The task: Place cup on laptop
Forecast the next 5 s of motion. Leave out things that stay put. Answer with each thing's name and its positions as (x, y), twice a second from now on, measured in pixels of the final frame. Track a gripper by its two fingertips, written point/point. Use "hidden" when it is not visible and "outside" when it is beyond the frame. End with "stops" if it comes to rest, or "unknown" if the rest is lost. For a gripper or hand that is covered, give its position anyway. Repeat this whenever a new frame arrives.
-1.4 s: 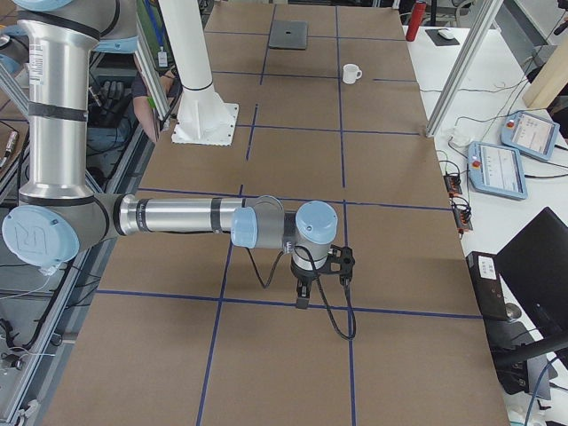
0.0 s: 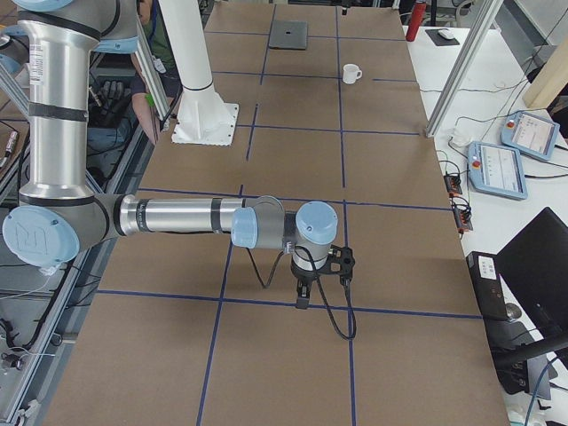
white cup: (351, 74) (351, 74) (351, 74) (351, 74) (351, 74) (351, 73) (350, 73) (350, 72) (357, 61) (348, 43) (323, 30)
robot's left gripper: (347, 12)/(343, 18) (347, 36)/(344, 43) (360, 49)/(358, 58) (362, 63)/(361, 72) (360, 71)/(359, 80) (358, 73)/(358, 81) (357, 75)/(357, 80) (357, 76)/(357, 78) (365, 65)/(365, 66) (357, 47)/(357, 49) (331, 33)/(330, 35)

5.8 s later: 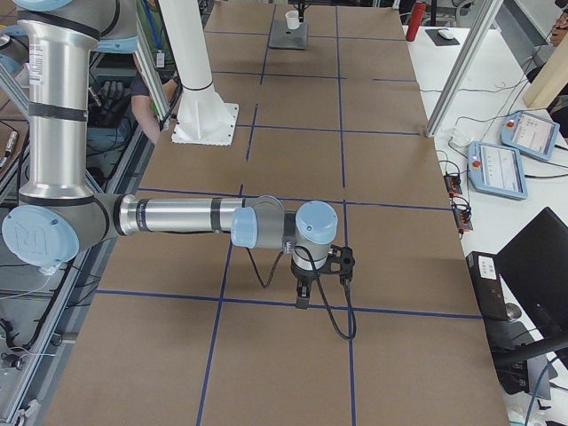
robot's left gripper: (299, 22)/(299, 24) (297, 23)/(297, 24) (297, 23)/(297, 25) (297, 24)/(297, 26) (298, 25)/(298, 27) (299, 25)/(299, 29) (301, 21)/(300, 28) (318, 7)/(315, 14) outside outside outside

